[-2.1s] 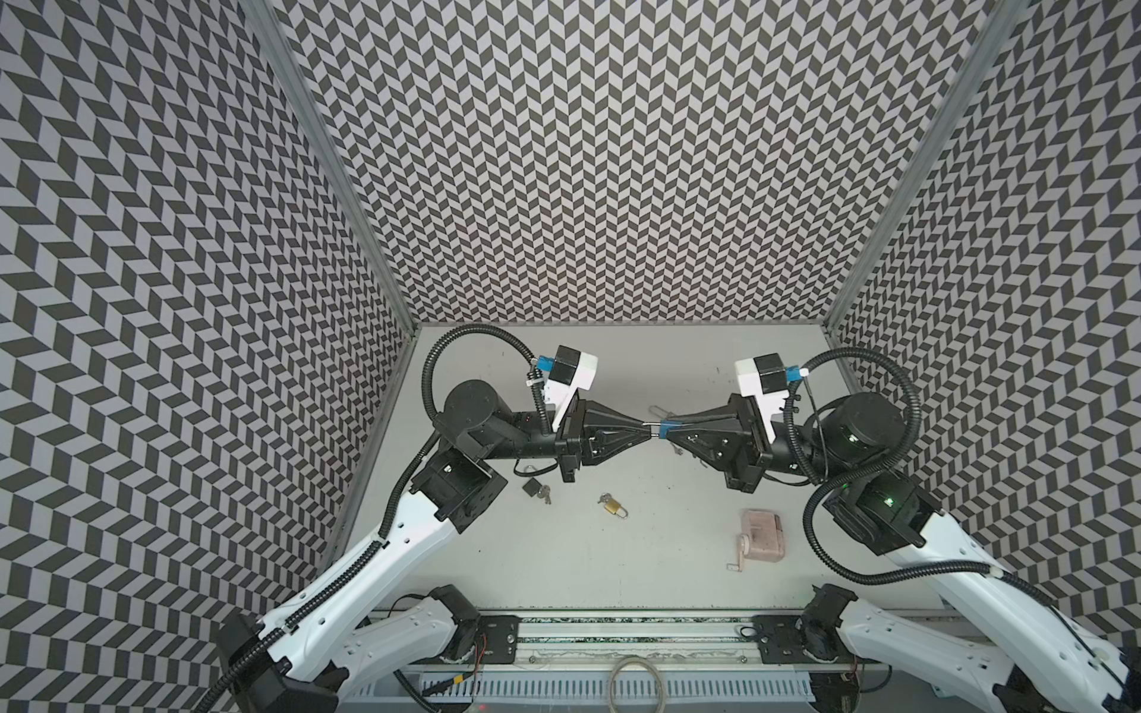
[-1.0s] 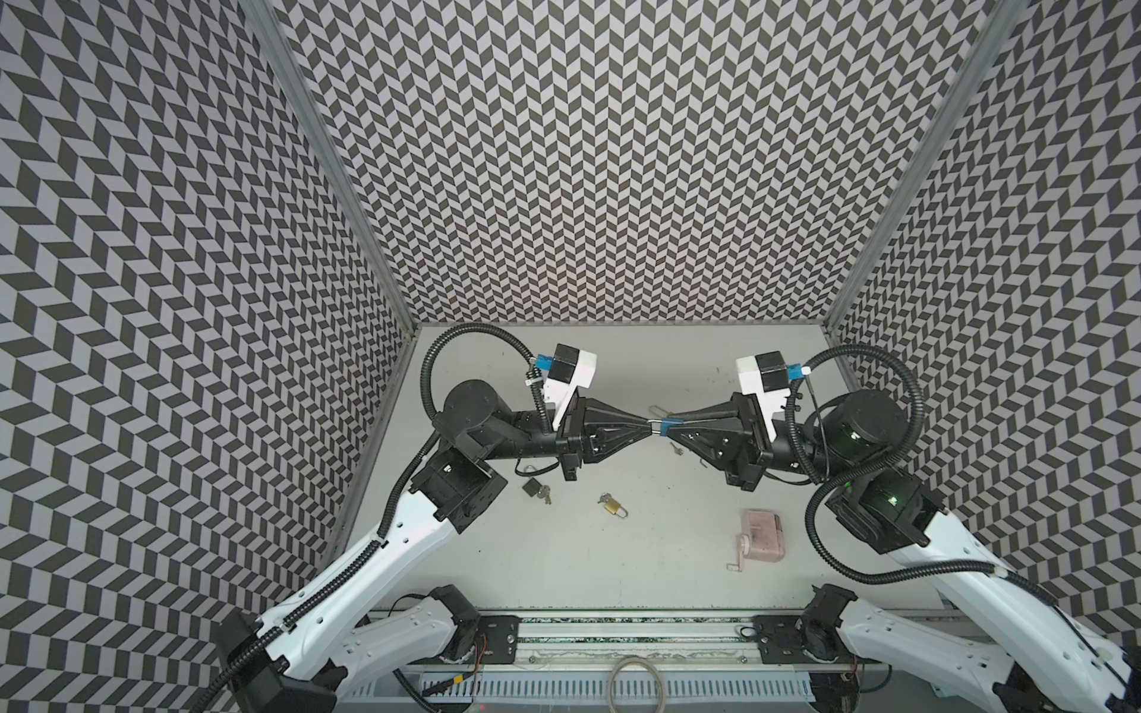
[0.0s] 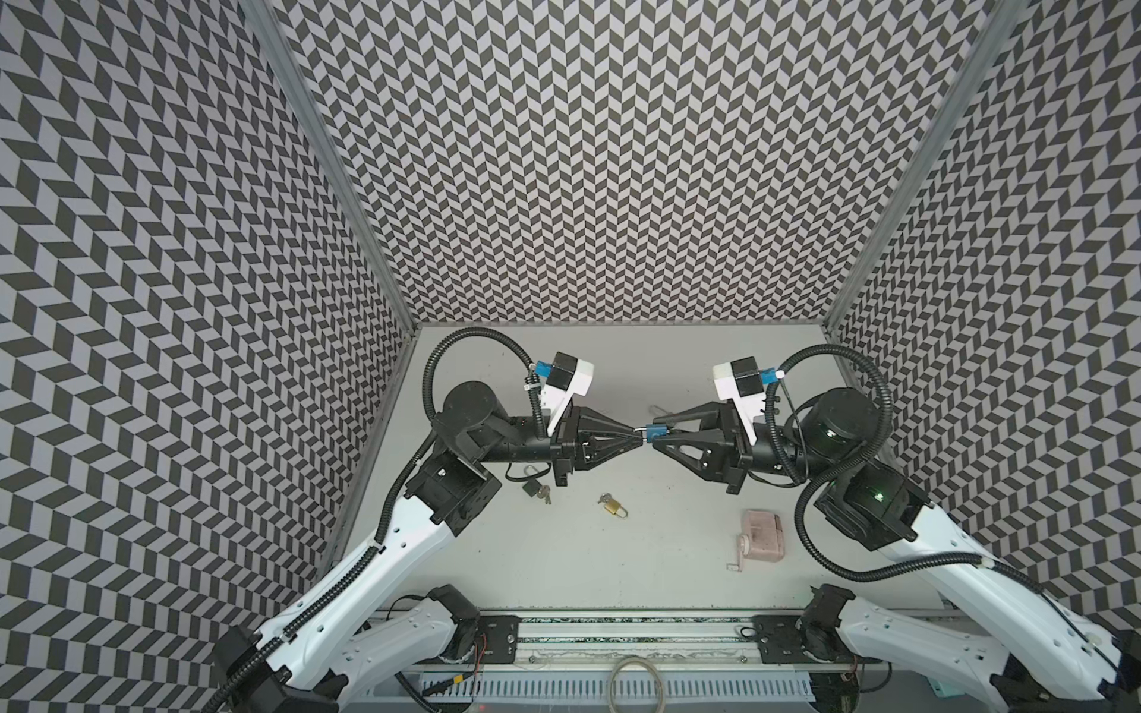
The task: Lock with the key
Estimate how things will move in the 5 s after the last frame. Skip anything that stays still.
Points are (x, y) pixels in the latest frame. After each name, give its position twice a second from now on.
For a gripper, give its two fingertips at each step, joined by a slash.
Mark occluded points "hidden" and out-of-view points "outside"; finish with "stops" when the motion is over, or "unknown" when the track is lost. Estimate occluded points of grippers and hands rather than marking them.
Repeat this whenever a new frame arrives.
small blue padlock: (651, 433) (639, 426) (642, 427) (644, 430) (645, 430) (642, 422) (588, 387) (583, 394) (582, 395) (604, 402) (633, 410)
small silver key: (672, 430) (662, 424) (664, 425) (665, 428) (665, 430) (679, 424) hidden hidden hidden hidden (651, 467)
left gripper: (644, 433)/(644, 440) (632, 424)/(632, 432) (635, 425)/(635, 433) (637, 428)/(637, 435) (638, 428)/(638, 435) (635, 421)/(635, 430) (585, 390)/(587, 396) (581, 397)/(583, 401) (580, 399)/(582, 403) (601, 404)/(602, 408) (627, 410)/(627, 415)
right gripper: (651, 421)/(651, 444) (676, 404)/(673, 445) (663, 409)/(661, 436) (662, 414)/(662, 430) (667, 415)/(665, 430) (679, 410)/(678, 424) (661, 447)/(660, 453) (649, 465)/(651, 479) (643, 456)/(648, 474) (651, 424)/(646, 453) (663, 385)/(644, 430)

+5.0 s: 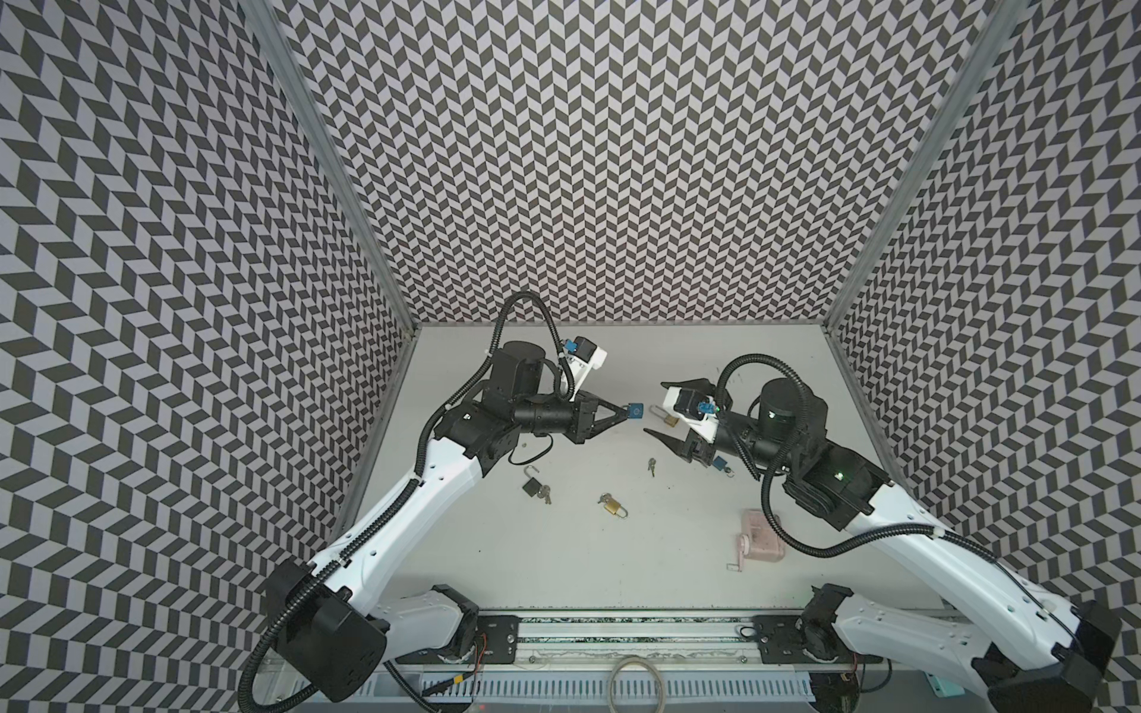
left gripper: (628, 410)/(628, 415) (630, 414)/(630, 420) (631, 415)/(631, 422) (617, 404)/(616, 414) (584, 389)/(582, 396) (566, 390)/(565, 397) (565, 389)/(564, 396) (563, 389)/(563, 396) (568, 397)/(567, 404) (609, 424)/(606, 431) (658, 447)/(654, 455)
right gripper: (663, 385)/(644, 430) (644, 399)/(639, 432) (636, 407)/(635, 430) (639, 407)/(638, 422) (636, 411)/(638, 425) (626, 420)/(632, 434) (622, 421)/(631, 438) (620, 418)/(631, 437) (642, 406)/(649, 433) (683, 419)/(686, 448) (705, 434)/(708, 462)

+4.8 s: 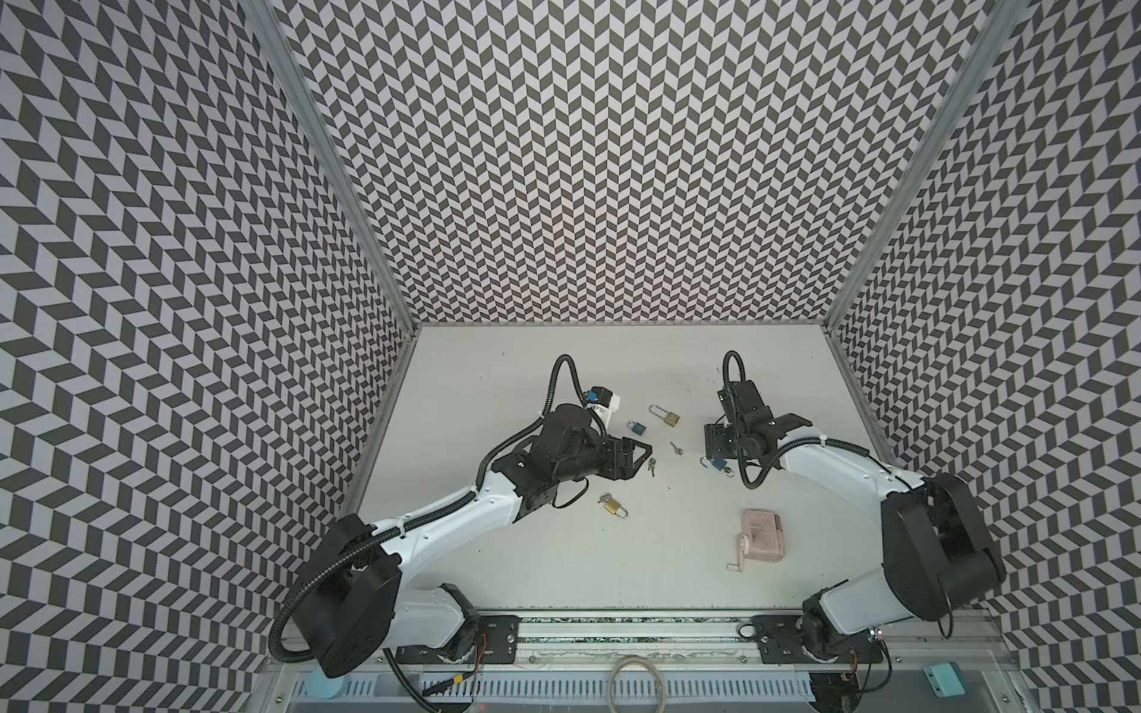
small blue padlock: (717, 463) hidden hidden hidden hidden (701, 455) (676, 463) (652, 466) (647, 462) (643, 456) (634, 439)
small silver key: (729, 472) hidden hidden hidden hidden hidden hidden hidden hidden hidden (646, 453)
left gripper: (653, 446)/(649, 453) (666, 450)/(662, 458) (674, 453)/(670, 462) (674, 453)/(670, 462) (673, 452)/(669, 461) (653, 441)/(649, 450) (644, 442)/(641, 450) (645, 448)/(643, 456) (644, 449)/(642, 456) (639, 442)/(638, 449) (629, 425)/(629, 432)
right gripper: (706, 430)/(710, 460) (704, 440)/(706, 464) (701, 449)/(703, 471) (698, 454)/(702, 476) (697, 453)/(702, 472) (697, 452)/(701, 468) (669, 456)/(671, 468) (645, 461)/(645, 470) (643, 460)/(642, 468) (654, 441)/(641, 463) (667, 409)/(642, 454)

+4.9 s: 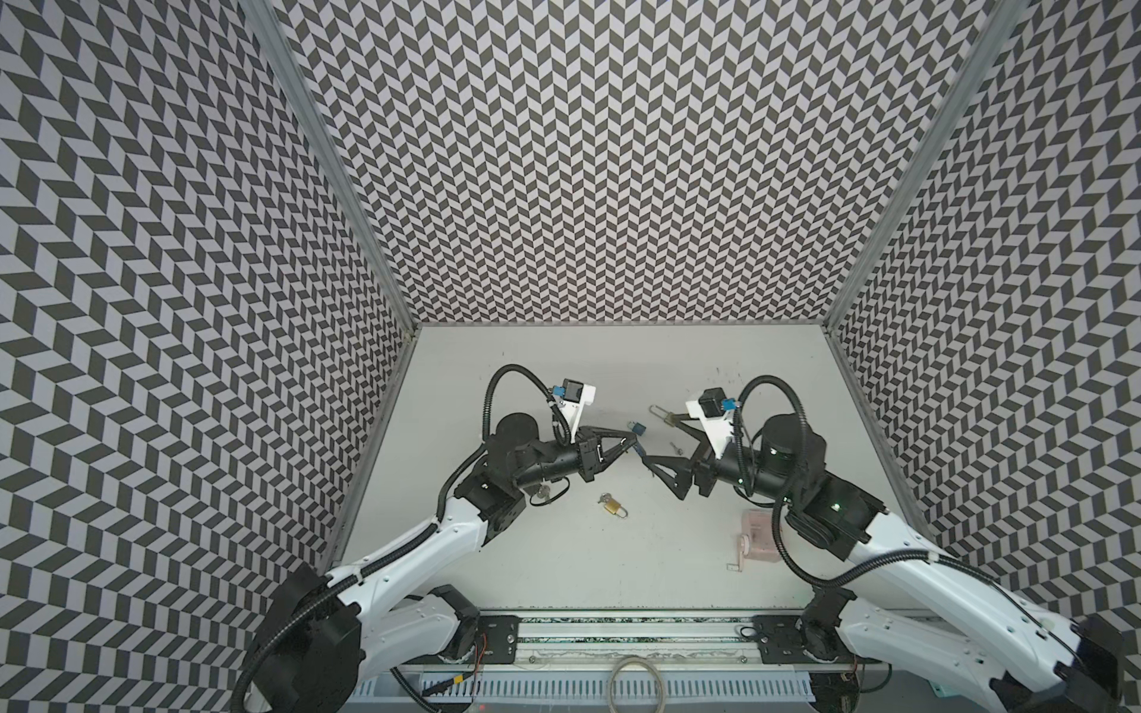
small blue padlock: (636, 447) (622, 405) (621, 403) (620, 402) (618, 406) (618, 412) (620, 410) (628, 403) (644, 402) (645, 414) (642, 422)
small silver key: (647, 462) (640, 417) hidden hidden hidden hidden hidden hidden hidden hidden hidden
left gripper: (633, 433)/(633, 440) (611, 390)/(611, 397) (611, 387)/(611, 395) (610, 385)/(610, 393) (612, 388)/(612, 396) (617, 393)/(617, 402) (619, 389)/(620, 399) (607, 374)/(612, 398) (604, 376)/(613, 406) (625, 399)/(629, 422) (636, 412)/(636, 428)
right gripper: (667, 417)/(640, 458) (667, 378)/(649, 438) (643, 383)/(630, 424) (623, 389)/(615, 412) (620, 400)/(615, 414) (622, 407)/(617, 421) (623, 403)/(618, 418) (633, 396)/(629, 412) (650, 398)/(648, 412) (652, 410)/(651, 423) (649, 416)/(648, 431)

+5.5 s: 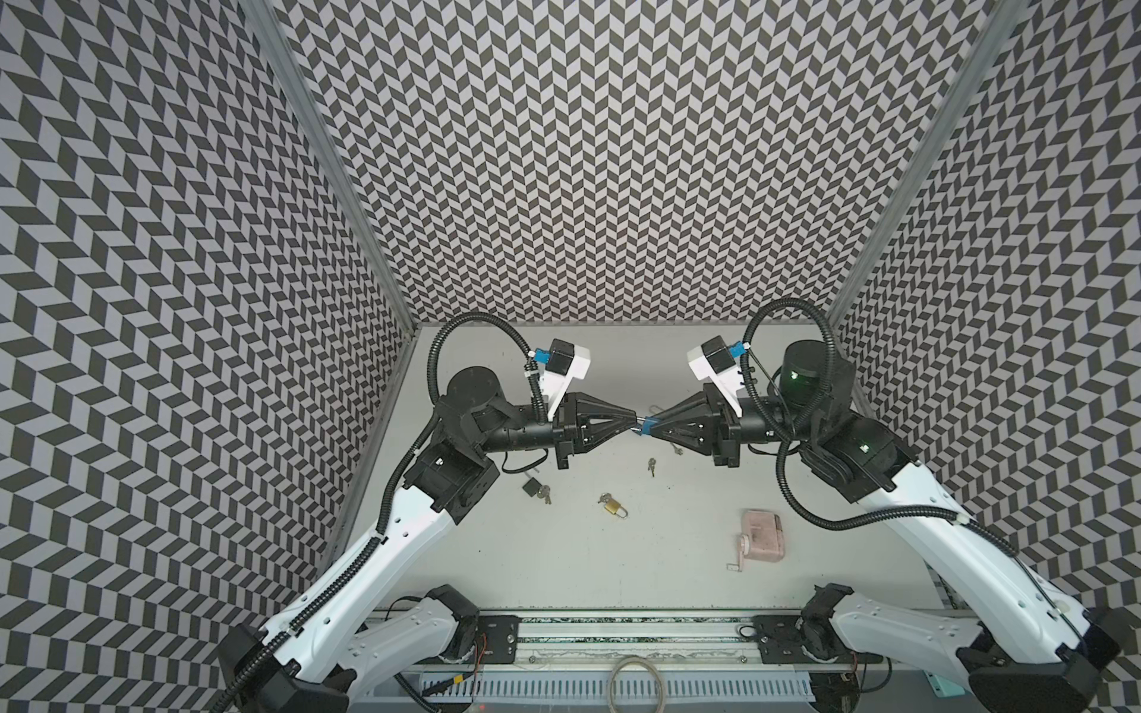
small blue padlock: (644, 424) (649, 425) (649, 430) (641, 431) (636, 430) (638, 430) (638, 429) (638, 428) (625, 417) (604, 402) (579, 385)
left gripper: (636, 415)/(636, 424) (652, 409)/(652, 418) (647, 415)/(647, 424) (637, 418)/(637, 427) (631, 418)/(631, 427) (632, 416)/(632, 425) (633, 415)/(633, 424) (633, 414)/(633, 423) (619, 404)/(619, 412) (599, 391)/(600, 398) (573, 376)/(575, 384)
right gripper: (649, 417)/(649, 433) (654, 417)/(651, 433) (653, 422)/(651, 438) (654, 411)/(654, 441) (658, 407)/(660, 443) (652, 411)/(656, 445) (652, 415)/(654, 440) (658, 419)/(656, 432) (661, 419)/(659, 431) (666, 418)/(665, 430) (673, 418)/(672, 428)

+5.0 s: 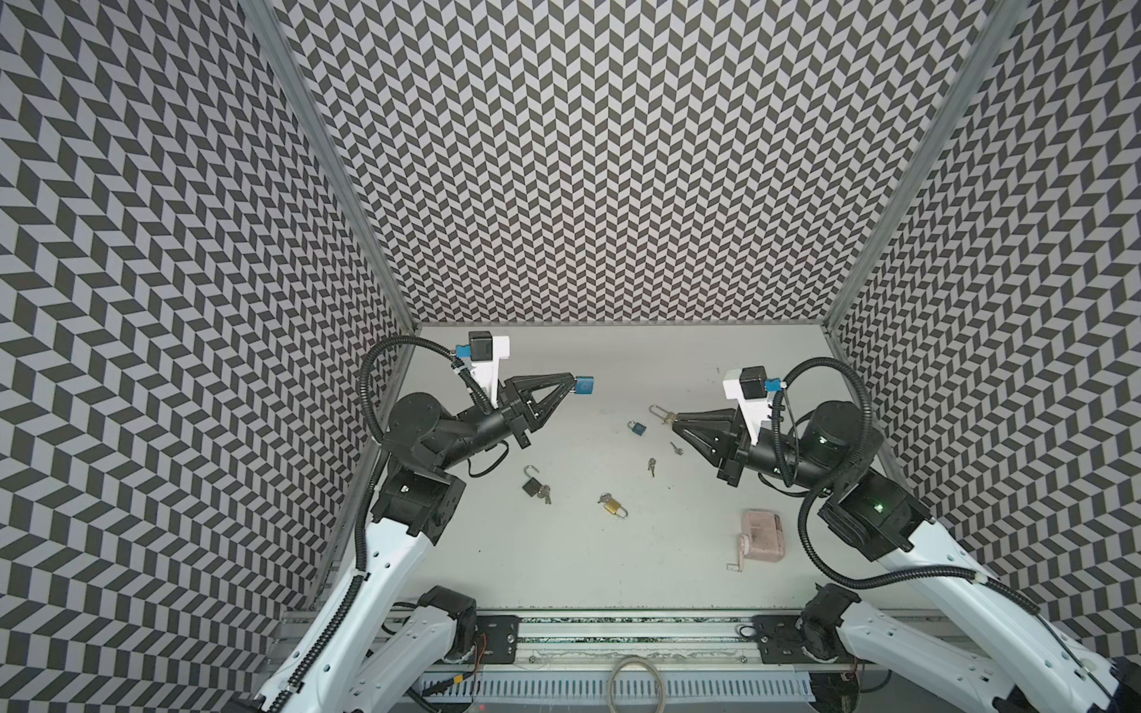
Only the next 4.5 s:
small blue padlock: (579, 385) (571, 402) (563, 422) (558, 422) (560, 424) (600, 431) (663, 442) (667, 444) hidden hidden
small silver key: (674, 424) (669, 444) hidden hidden (629, 487) stops
left gripper: (574, 376)/(576, 383) (567, 393)/(568, 400) (560, 414)/(560, 420) (554, 415)/(554, 421) (557, 415)/(557, 422) (596, 421)/(596, 428) (660, 431)/(660, 437) stops
right gripper: (674, 415)/(672, 426) (663, 457)/(660, 466) (648, 488)/(646, 496) (634, 483)/(635, 490) (625, 469)/(627, 477) (643, 445)/(636, 468) (674, 415)/(654, 460) (676, 422)/(654, 459) (673, 435)/(656, 457) (669, 438)/(658, 453)

